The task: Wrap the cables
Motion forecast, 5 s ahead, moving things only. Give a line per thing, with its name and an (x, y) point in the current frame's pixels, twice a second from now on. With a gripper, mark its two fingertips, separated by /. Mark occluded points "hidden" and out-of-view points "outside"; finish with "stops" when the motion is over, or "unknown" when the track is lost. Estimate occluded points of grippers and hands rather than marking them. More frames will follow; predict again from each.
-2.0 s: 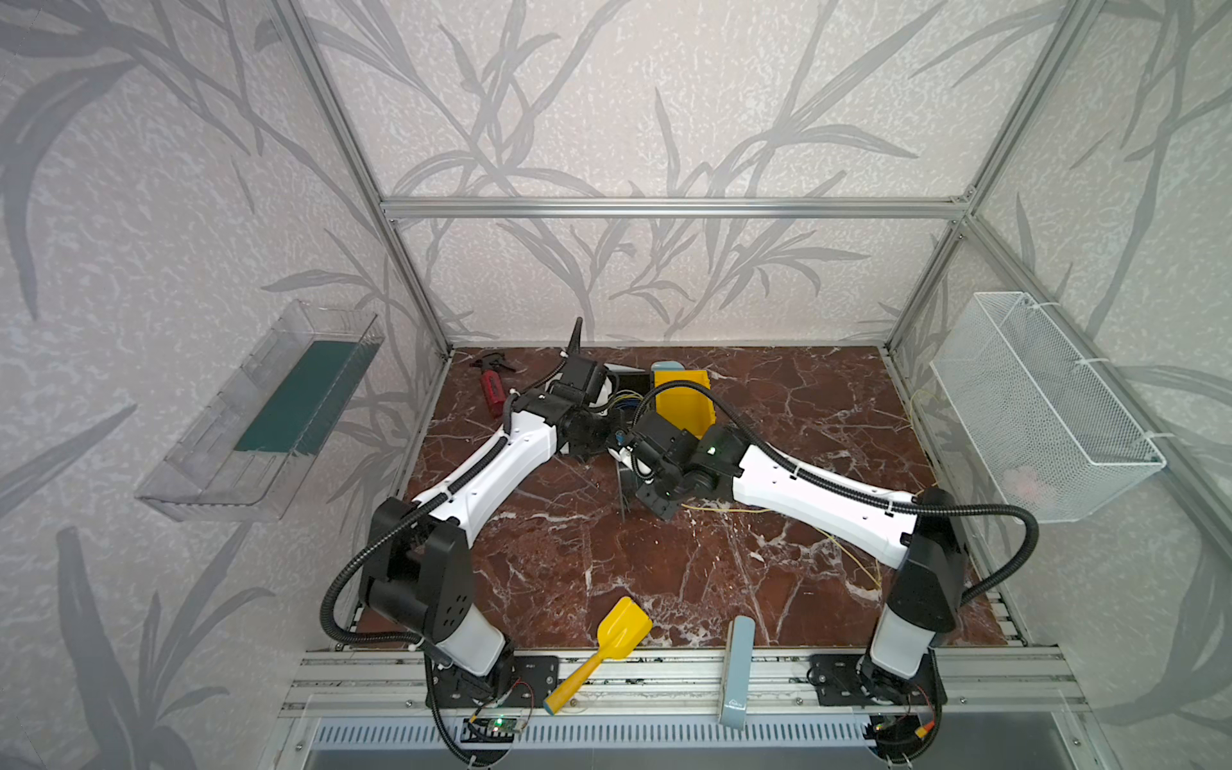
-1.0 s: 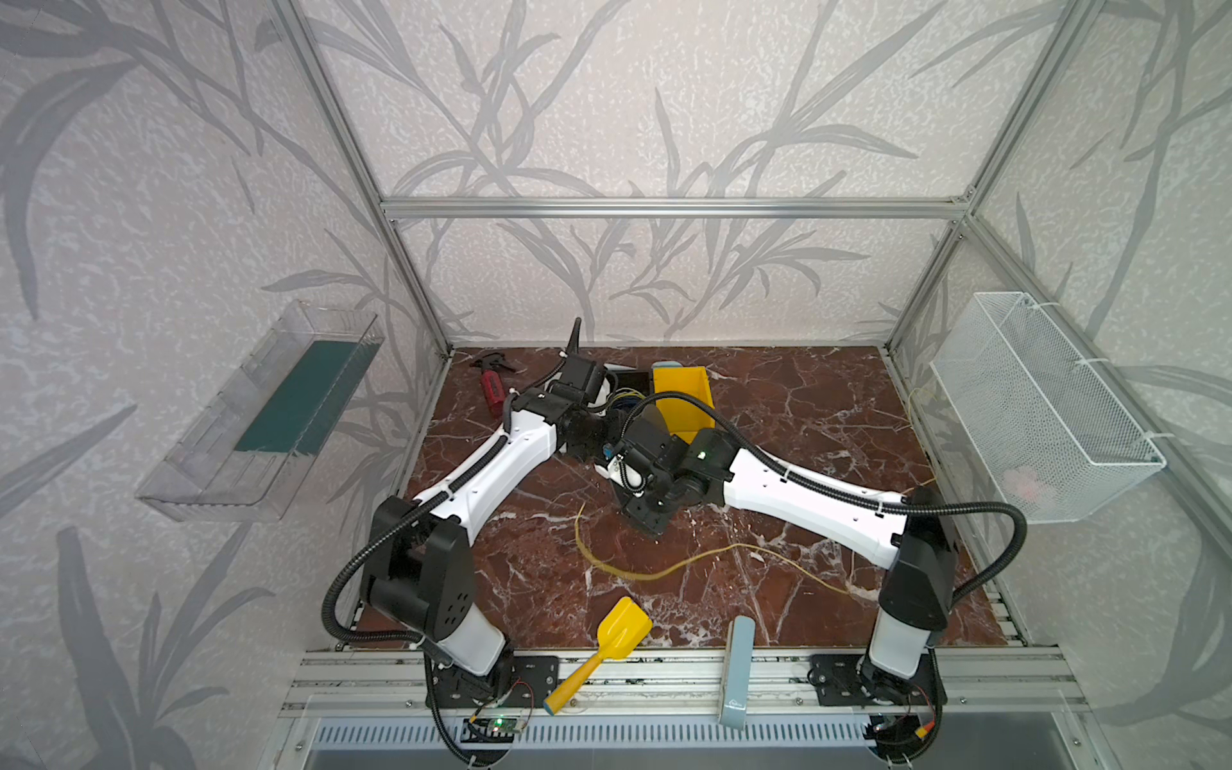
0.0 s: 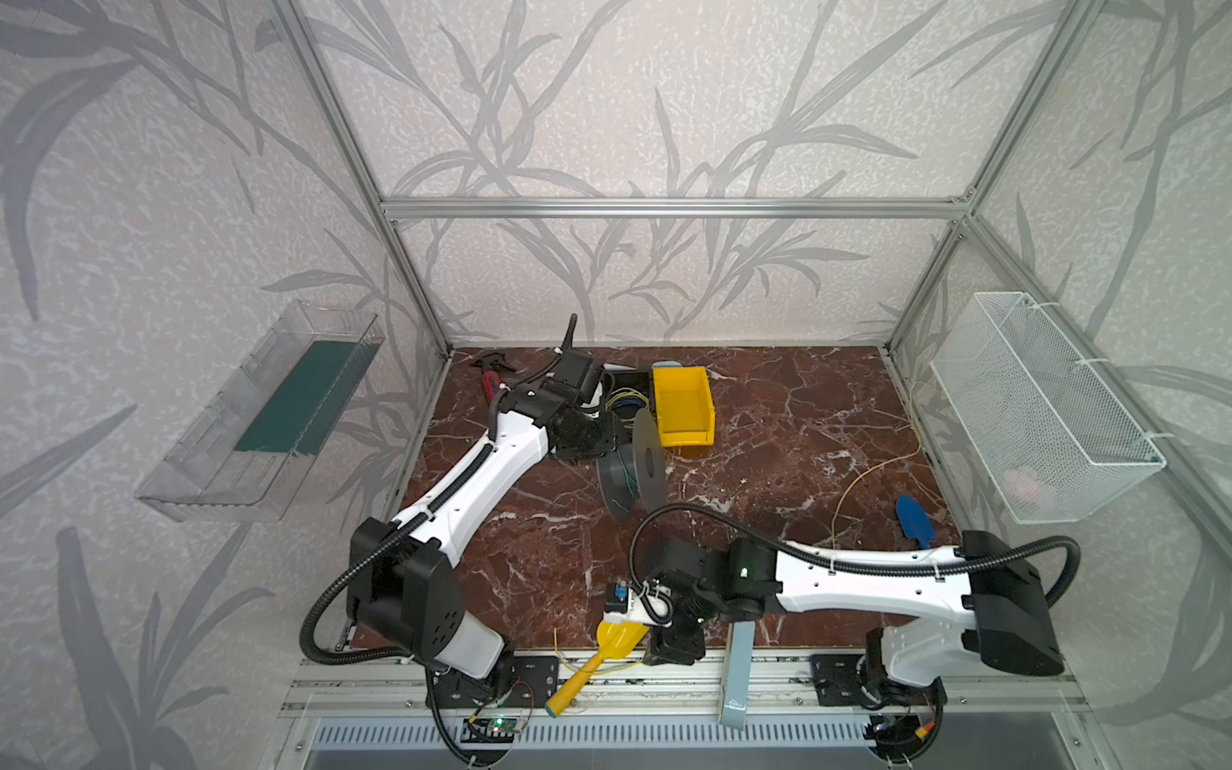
grey cable spool: (631, 464) (632, 466) (633, 466) (624, 472) (612, 478) (612, 481) (616, 481) (619, 477) stops
long yellow cable: (774, 583) (774, 587) (774, 587) (767, 575) (770, 555) (793, 547) (800, 538) (794, 528) (791, 522) stops
robot's right gripper: (647, 664)/(647, 628) (622, 695)/(618, 660) (614, 681)/(612, 669) (617, 639)/(617, 636) (647, 551)/(647, 549) (641, 520)/(642, 518) (634, 509)/(635, 507) (631, 510)/(632, 508) (625, 492)/(626, 490) stops

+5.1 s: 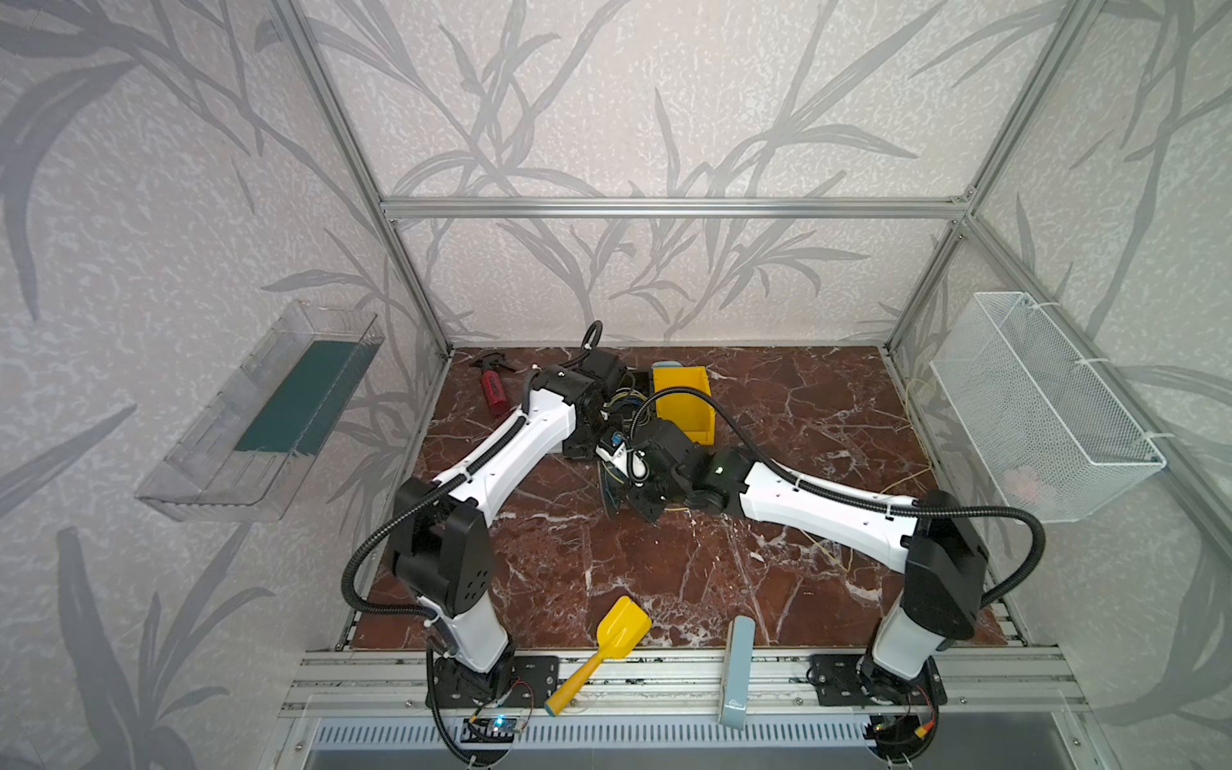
grey cable spool: (620, 470) (622, 474) (603, 468) (595, 455) (593, 441) (604, 450) (623, 505) (615, 484) (614, 487) stops
long yellow cable: (785, 516) (785, 516) (758, 508) (748, 495) (735, 477) (724, 465) (735, 490) (745, 502) (747, 507) (741, 501) (739, 477)
robot's left gripper: (604, 457)/(606, 457) (607, 454)/(609, 454) (581, 462)/(583, 462) (570, 450)/(572, 450) (562, 436)/(564, 436) (574, 445)/(576, 444) (599, 509)/(601, 510) (594, 478)/(596, 478) (591, 477)/(593, 477) (585, 475)/(587, 475) (585, 487)/(587, 488)
robot's right gripper: (625, 488)/(626, 486) (612, 515)/(632, 485) (687, 503)/(715, 475) (682, 540)/(698, 521) (691, 537)/(692, 536) (709, 475)/(710, 475) (688, 425)/(689, 424) (706, 508)/(733, 491) (707, 494)/(736, 473) (707, 514)/(729, 499) (707, 464)/(708, 463)

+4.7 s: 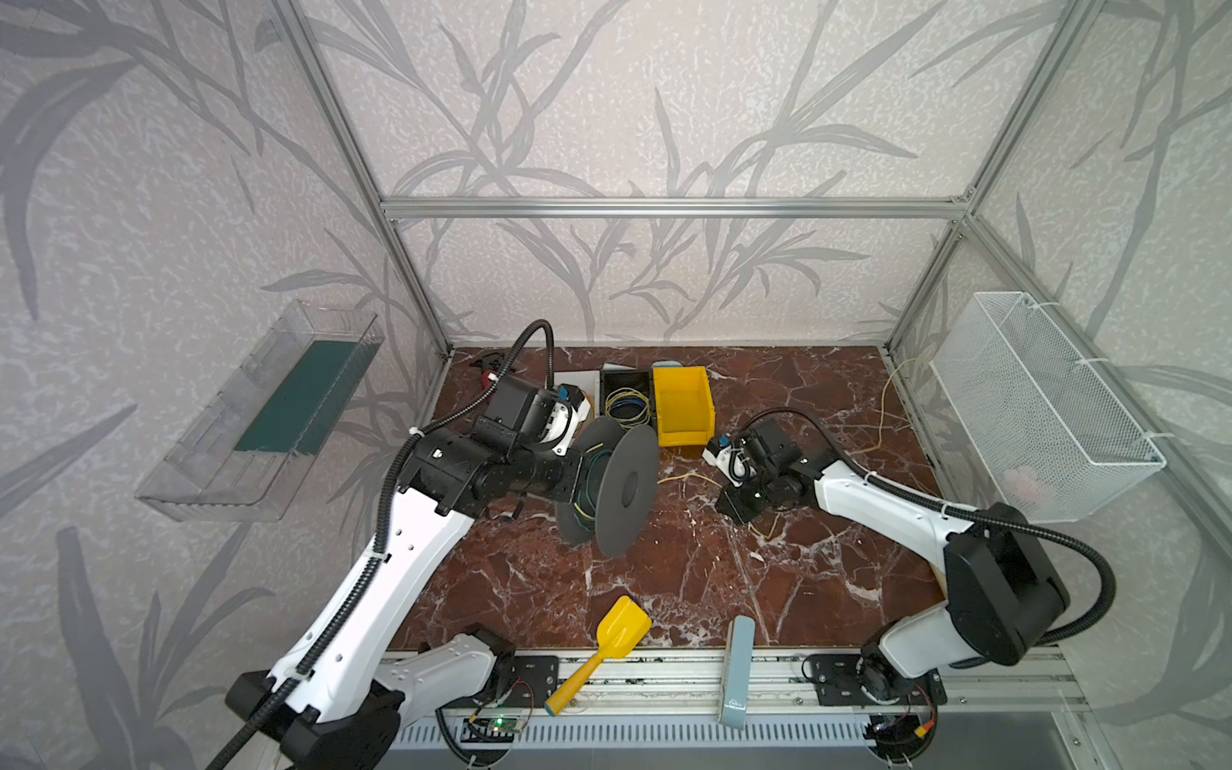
grey cable spool: (608, 485) (608, 499) (622, 459) (634, 398) (627, 356) (611, 326) (636, 412) (647, 447) (645, 439) (643, 431) (626, 442)
long yellow cable: (741, 495) (738, 464) (759, 457) (774, 499) (749, 529) (738, 513) (761, 505) (770, 507) stops
robot's left gripper: (585, 474)/(587, 475) (585, 500)/(586, 500) (605, 454)/(607, 454) (615, 398)/(617, 397) (601, 356)/(602, 355) (577, 332)/(578, 331) (585, 395)/(587, 394) (619, 474)/(621, 475) (630, 455)/(632, 456) (622, 442)/(624, 443) (611, 457)/(614, 458)
robot's right gripper: (717, 509)/(721, 507) (686, 429)/(687, 429) (634, 410)/(635, 409) (628, 469)/(631, 467) (666, 546)/(672, 538) (705, 529)/(706, 529) (730, 437)/(732, 437) (713, 405)/(715, 405) (694, 400)/(695, 400) (679, 407)/(680, 407) (673, 418)/(675, 423)

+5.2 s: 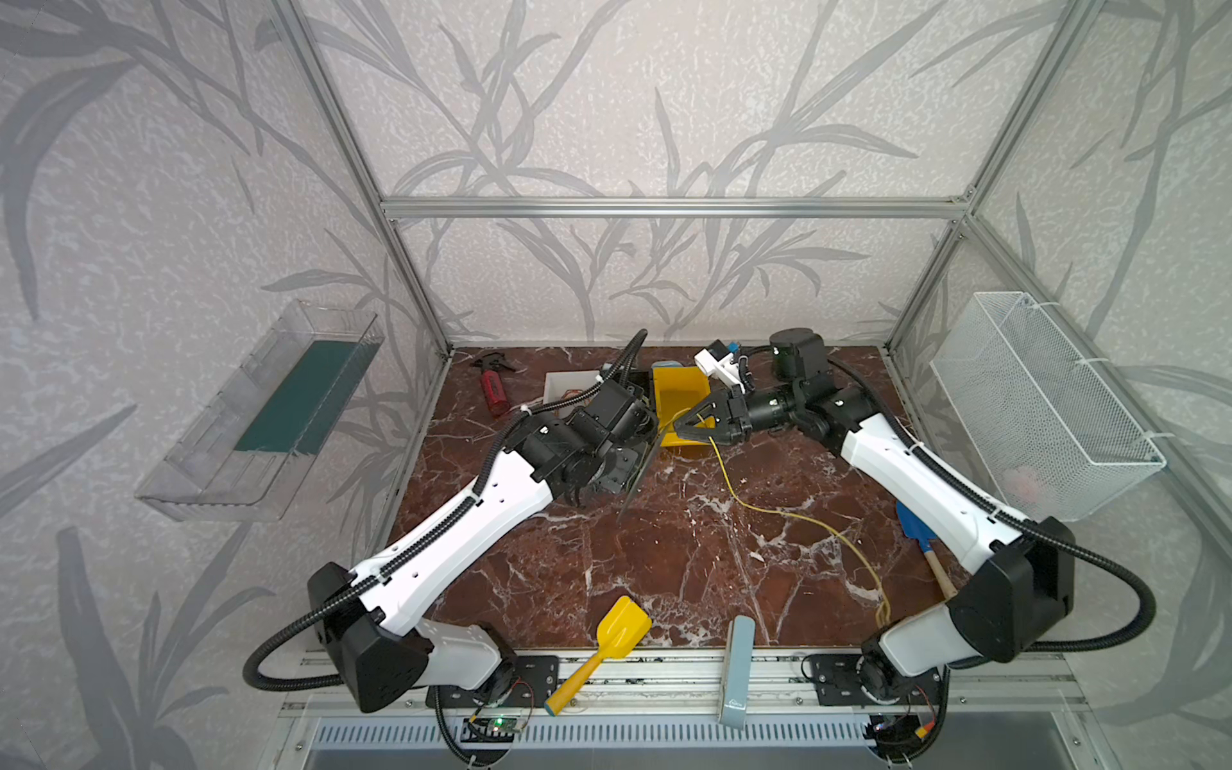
grey cable spool: (620, 443) (616, 425) (626, 395) (625, 363) (613, 330) (594, 322) (586, 319) (620, 438) (636, 475) (632, 429) (630, 399)
long yellow cable: (770, 512) (724, 541) (668, 491) (658, 489) (653, 493) (679, 454) (707, 393) (718, 398) (704, 419) (691, 441) (681, 463)
robot's left gripper: (606, 455)/(608, 456) (596, 440)/(598, 441) (602, 396)/(605, 396) (607, 377)/(609, 377) (588, 327)/(590, 326) (554, 323)/(554, 321) (547, 327)/(548, 325) (593, 463)/(594, 463) (613, 486)/(615, 486) (605, 430)/(606, 430) (623, 380)/(625, 380)
robot's right gripper: (674, 427)/(677, 434) (665, 488)/(669, 490) (653, 528)/(658, 522) (654, 529)/(655, 528) (678, 605)/(679, 603) (717, 540)/(718, 539) (752, 441)/(753, 441) (770, 411)/(772, 411) (720, 365)/(721, 364) (675, 397)/(676, 397) (656, 460)/(658, 460)

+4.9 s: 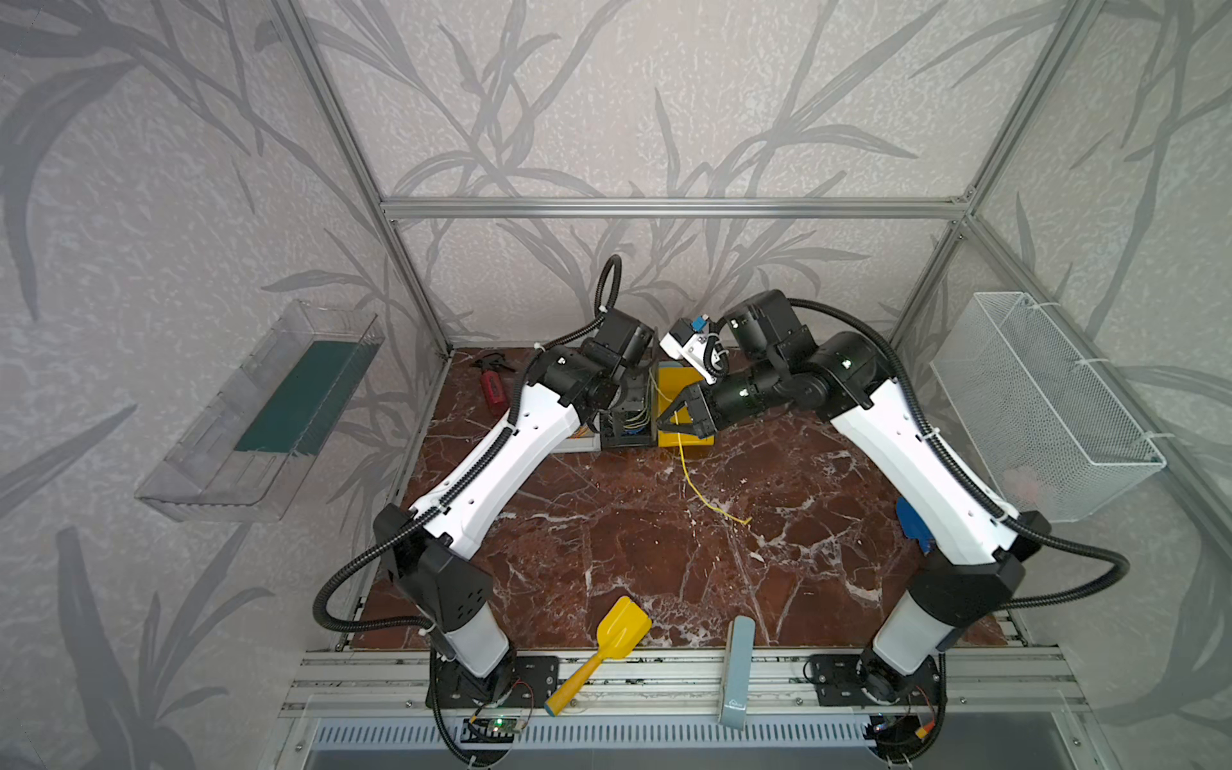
grey cable spool: (629, 395) (631, 410) (633, 424) (631, 457) (625, 488) (621, 502) (618, 467) (614, 454) (608, 462) stops
long yellow cable: (681, 458) (681, 476) (680, 493) (669, 501) (668, 540) (651, 566) (644, 548) (618, 427) (624, 435) (622, 441) (620, 452)
robot's left gripper: (613, 389)/(615, 389) (633, 391)/(635, 391) (610, 413)/(612, 412) (607, 474)/(609, 473) (598, 489)/(600, 488) (595, 506)/(597, 506) (591, 475)/(593, 474) (590, 463)/(592, 462) (583, 470)/(585, 470) stops
robot's right gripper: (657, 429)/(658, 428) (666, 499)/(667, 498) (681, 497)/(682, 496) (692, 527)/(694, 525) (727, 562)/(747, 545) (738, 547)/(756, 534) (752, 534)/(773, 527) (726, 521)/(747, 519) (683, 389)/(701, 384) (619, 388)/(630, 372) (608, 421)/(616, 406)

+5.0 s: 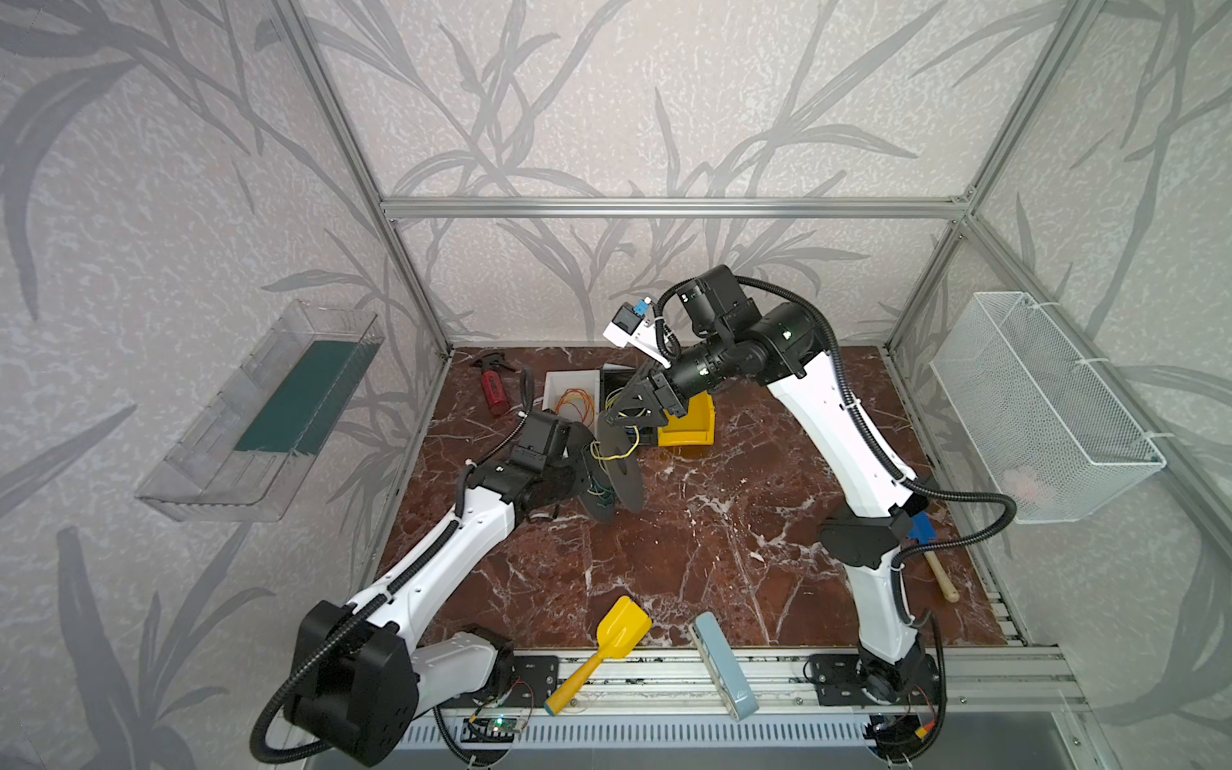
grey cable spool: (606, 466) (606, 466) (613, 409) (630, 388) (660, 483) (681, 462) (715, 424) (754, 390) (772, 386) (783, 391) (778, 375)
long yellow cable: (620, 452) (625, 452) (662, 439) (687, 430) (701, 449) (687, 440) (711, 427) (750, 416) (766, 416) (776, 418) (774, 398)
robot's left gripper: (583, 475)/(585, 474) (583, 475)/(584, 474) (579, 428)/(581, 427) (602, 397)/(603, 396) (639, 501)/(641, 501) (646, 460)/(648, 460) (690, 419)/(691, 418) (731, 401)/(732, 400) (742, 399)/(743, 398) stops
robot's right gripper: (608, 421)/(616, 406) (616, 419)/(617, 417) (721, 484)/(722, 483) (777, 443)/(778, 444) (741, 334)/(742, 334) (640, 362)/(641, 361) (700, 411)/(701, 411) (759, 430)/(760, 430) (823, 420)/(824, 420) (832, 393)/(832, 393) (814, 372)/(814, 373)

